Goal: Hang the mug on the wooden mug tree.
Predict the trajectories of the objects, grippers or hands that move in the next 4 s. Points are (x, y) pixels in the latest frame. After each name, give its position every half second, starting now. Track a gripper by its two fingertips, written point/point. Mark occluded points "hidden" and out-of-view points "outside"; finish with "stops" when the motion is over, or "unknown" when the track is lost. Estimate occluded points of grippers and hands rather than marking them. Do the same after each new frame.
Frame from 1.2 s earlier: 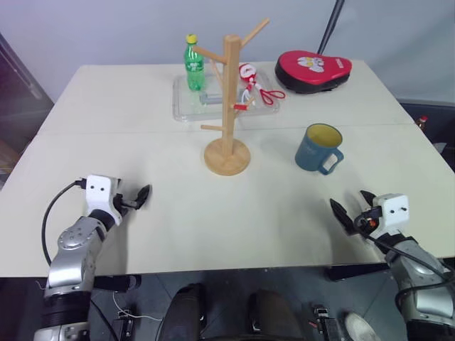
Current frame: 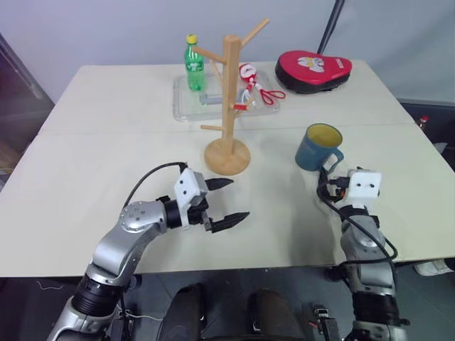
blue mug with yellow interior: (318, 148) (306, 152) (290, 156) (274, 161) (250, 150) (238, 134) (232, 129) (235, 133) (241, 132)
left gripper: (234, 181)/(250, 213) (228, 175)/(245, 206) (220, 170)/(238, 200) (211, 165)/(230, 193) (190, 152)/(209, 180) (177, 139)/(197, 168) (174, 133)/(195, 162) (162, 133)/(185, 157) (144, 136)/(169, 153)
right gripper: (322, 167)/(358, 168) (314, 162)/(341, 161) (302, 159)/(319, 155) (291, 156)/(297, 148) (268, 138)/(273, 131) (254, 120)/(259, 111) (247, 116)/(253, 105) (259, 126)/(271, 112) (282, 134)/(301, 117)

